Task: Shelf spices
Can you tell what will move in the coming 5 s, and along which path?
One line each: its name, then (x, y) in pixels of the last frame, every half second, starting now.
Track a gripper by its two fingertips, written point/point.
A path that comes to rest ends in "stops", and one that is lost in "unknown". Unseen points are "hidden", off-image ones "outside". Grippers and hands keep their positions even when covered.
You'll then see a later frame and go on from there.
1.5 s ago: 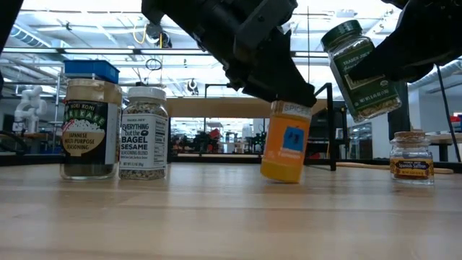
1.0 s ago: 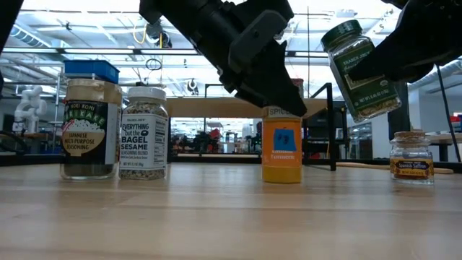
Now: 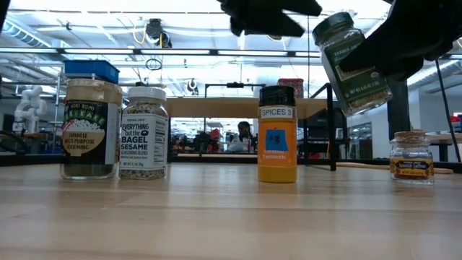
green oregano jar: (352, 64) (350, 65) (348, 66) (346, 66) (345, 68) (341, 73) (330, 83) (319, 100) (317, 107) stops
robot's left gripper: (303, 29)/(318, 9) (319, 25)/(331, 3) (326, 36)/(339, 16) (326, 38)/(339, 18) (332, 43)/(346, 25) (333, 42)/(343, 31) (326, 54)/(336, 44) (314, 76)/(323, 69) (314, 84)/(323, 77) (308, 93)/(316, 87) (307, 91)/(318, 85)
robot's right gripper: (342, 69)/(338, 80) (341, 69)/(337, 79) (337, 71)/(333, 81) (336, 69)/(333, 79) (333, 71)/(330, 81) (334, 71)/(330, 82) (352, 40)/(340, 69) outside/(364, 43) (381, 4)/(360, 47) stops

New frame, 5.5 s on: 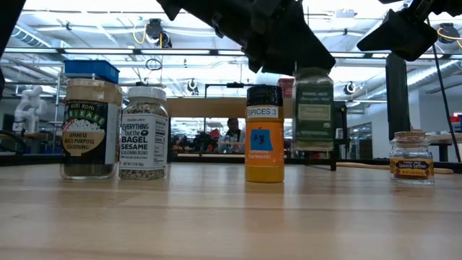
green oregano jar: (314, 102) (330, 136) (330, 136) (330, 136) (330, 136) (329, 136) (326, 136) (322, 136) stops
robot's left gripper: (319, 74)/(331, 63) (319, 73)/(331, 62) (324, 69)/(334, 59) (326, 94)/(335, 89) (333, 95)/(341, 93) (331, 96)/(338, 95) (327, 95)/(335, 94) (326, 87)/(336, 84) (322, 68)/(332, 62) outside (264, 22)/(270, 13)
robot's right gripper: (380, 5)/(360, 47) (380, 5)/(360, 47) (383, 6)/(361, 48) (384, 11)/(363, 51) (384, 12)/(363, 52) (384, 12)/(363, 52) (384, 11)/(363, 52) (384, 11)/(363, 52) (382, 7)/(361, 49) outside outside

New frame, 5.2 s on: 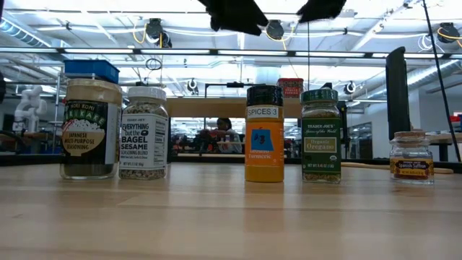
red smoked paprika tin: (291, 90) (291, 90) (291, 90) (291, 90) (291, 89) (299, 75) (316, 37) (339, 6) (368, 1) (382, 51) (368, 87)
robot's left gripper: (261, 32)/(266, 23) (260, 33)/(265, 23) (259, 34)/(264, 25) (259, 34)/(264, 25) (259, 34)/(264, 25) (259, 34)/(264, 25) (259, 34)/(264, 25) (258, 30)/(263, 20) (244, 2)/outside outside outside
robot's right gripper: (298, 14)/(299, 22) (289, 64)/(288, 71) (288, 78)/(286, 84) (291, 84)/(289, 90) (292, 86)/(291, 90) (295, 68)/(294, 74) (314, 22)/(311, 34) outside outside (379, 23)/(364, 47) (362, 77)/(352, 92)

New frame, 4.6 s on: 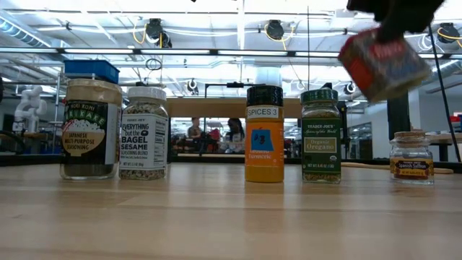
green oregano jar: (320, 136) (320, 136) (303, 136) (298, 136) stops
red smoked paprika tin: (384, 64) (364, 92) (356, 111) (353, 130) (352, 139) (349, 145) (347, 148) stops
robot's left gripper: outside outside outside outside outside outside (215, 16)/(218, 1) (195, 14)/outside outside outside (219, 8)/outside
robot's right gripper: (379, 42)/(365, 64) (358, 75)/(348, 91) (347, 92)/(338, 106) (346, 116)/(337, 125) (343, 125)/(334, 132) (346, 125)/(333, 134) (340, 47)/(327, 68) (377, 34)/(358, 56) (370, 21)/(353, 46) (345, 33)/(335, 52) (345, 32)/(337, 52)

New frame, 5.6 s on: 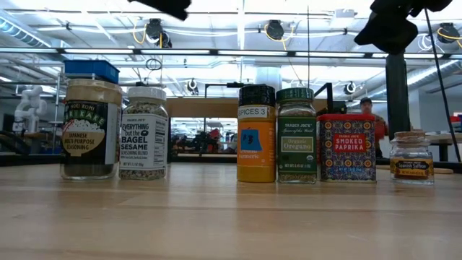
robot's left gripper: (188, 16)/(190, 4) (116, 36)/(117, 23) (62, 44)/(43, 4) (67, 46)/(60, 7) (87, 64)/(97, 42) (93, 76)/(95, 65) (100, 76)/(96, 65) (105, 86)/(103, 82) (102, 90)/(98, 90) (103, 91)/(99, 91) (103, 107)/(97, 109)

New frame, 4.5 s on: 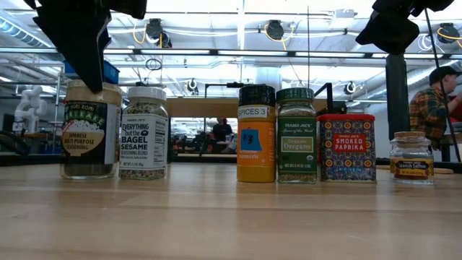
furikake jar with black label: (91, 129) (91, 129) (91, 129) (93, 129) (95, 129) (98, 130) (101, 131) (104, 121) (106, 109) (143, 73) (180, 40)
white-lidded bagel seasoning jar: (144, 134) (144, 134) (144, 134) (144, 134) (144, 134) (144, 134) (145, 134) (145, 134) (145, 134) (149, 133) (154, 133)
robot's left gripper: (103, 91)/(99, 91) (103, 107)/(97, 109) (102, 107)/(92, 110) (104, 106)/(94, 108) (107, 106)/(95, 108) (112, 107)/(100, 111) (115, 113)/(103, 121) (116, 112)/(103, 121) (112, 91)/(98, 96) (134, 50)/(126, 42) (183, 34)/(185, 23)
robot's right gripper: (376, 13)/(359, 41) (376, 13)/(360, 42) (376, 13)/(360, 42) (376, 13)/(360, 41) (376, 15)/(360, 42) (375, 14)/(360, 43) (375, 14)/(360, 43) (375, 15)/(360, 43) (376, 15)/(359, 42) (375, 19)/(356, 42) (332, 26)/(325, 42)

